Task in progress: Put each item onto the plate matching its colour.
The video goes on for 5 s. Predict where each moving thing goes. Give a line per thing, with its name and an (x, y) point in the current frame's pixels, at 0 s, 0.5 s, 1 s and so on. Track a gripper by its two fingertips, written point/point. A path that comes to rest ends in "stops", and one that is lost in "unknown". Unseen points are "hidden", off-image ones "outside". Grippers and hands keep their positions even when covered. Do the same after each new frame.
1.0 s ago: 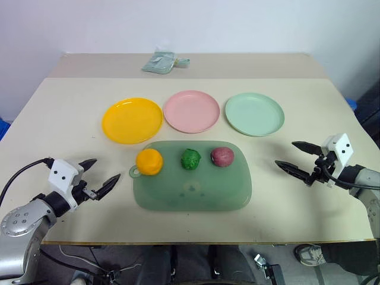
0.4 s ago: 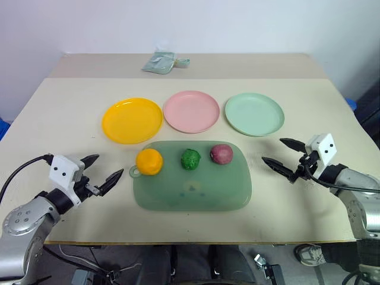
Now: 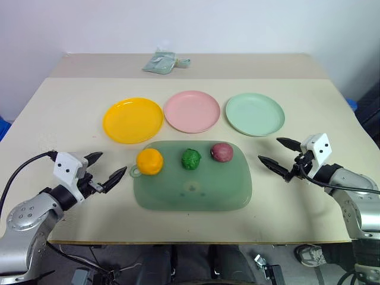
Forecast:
orange fruit: (149, 162) (149, 162) (148, 160) (123, 119) (114, 111) (115, 116) (116, 121) stops
round green vegetable: (191, 159) (191, 159) (191, 159) (193, 159) (192, 159) (191, 159) (191, 159) (190, 159) (200, 122) (244, 117) (257, 119)
left gripper: (103, 153)/(127, 166) (136, 150)/(154, 170) (142, 148)/(160, 165) (112, 114)/(136, 121) (117, 116)/(138, 123) (136, 131)/(153, 146) (155, 146)/(169, 168) (146, 156)/(160, 179) (141, 155)/(156, 177) (150, 154)/(166, 177) (152, 155)/(167, 178)
right gripper: (276, 138)/(258, 156) (256, 144)/(245, 169) (225, 154)/(216, 185) (240, 142)/(227, 170) (234, 139)/(220, 165) (220, 139)/(207, 166) (206, 140)/(194, 167) (193, 145)/(183, 165) (201, 112)/(192, 129) (243, 106)/(230, 117) (230, 133)/(219, 154)

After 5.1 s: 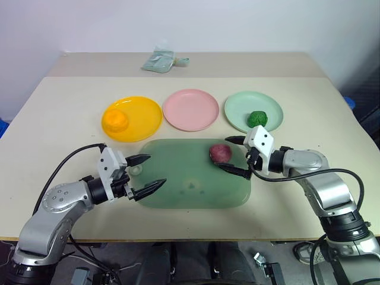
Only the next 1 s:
round purple-red fruit: (220, 153) (218, 151) (204, 121)
left gripper: (151, 156)/(167, 179) (149, 158)/(164, 180) (136, 152)/(156, 171)
right gripper: (224, 139)/(214, 163) (218, 140)/(211, 155) (206, 112)/(194, 119)

